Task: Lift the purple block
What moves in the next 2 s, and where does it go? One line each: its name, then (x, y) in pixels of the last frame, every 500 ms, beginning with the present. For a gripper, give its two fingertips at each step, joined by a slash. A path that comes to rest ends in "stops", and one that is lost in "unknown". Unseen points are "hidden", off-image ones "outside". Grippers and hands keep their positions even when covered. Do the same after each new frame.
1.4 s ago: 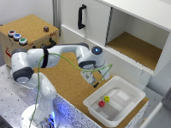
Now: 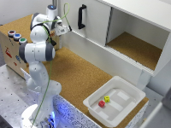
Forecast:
gripper: (56, 32)/(47, 34) (52, 24)/(45, 28) (52, 23)/(46, 27) (50, 24)/(45, 27) (46, 26)/(45, 27)

